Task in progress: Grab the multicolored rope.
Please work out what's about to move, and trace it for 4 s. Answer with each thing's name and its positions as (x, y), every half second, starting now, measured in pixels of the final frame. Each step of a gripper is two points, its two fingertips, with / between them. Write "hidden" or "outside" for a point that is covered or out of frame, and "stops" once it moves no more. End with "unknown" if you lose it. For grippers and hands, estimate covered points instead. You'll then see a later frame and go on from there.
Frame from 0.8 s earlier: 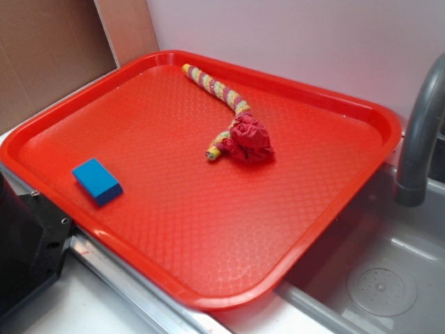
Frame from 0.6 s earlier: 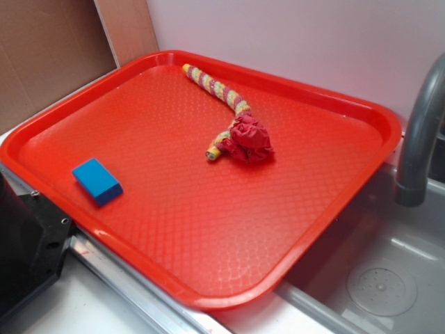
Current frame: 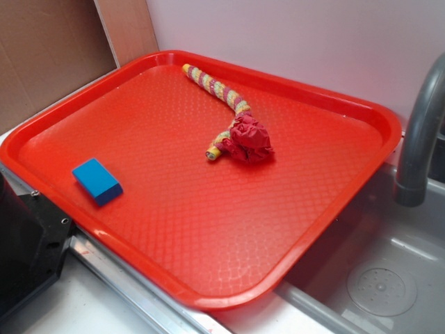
multicolored rope: (231, 103) (231, 103) (231, 103) (231, 103) (230, 103) (228, 105) (211, 86) (156, 39) (117, 13)
robot's right gripper: outside (45, 11)/(112, 9) (120, 54)/(180, 42) (185, 87)/(236, 75) (211, 109)/(257, 102) (225, 118)/(246, 115) (215, 101)/(234, 100) (155, 27)/(174, 28) outside

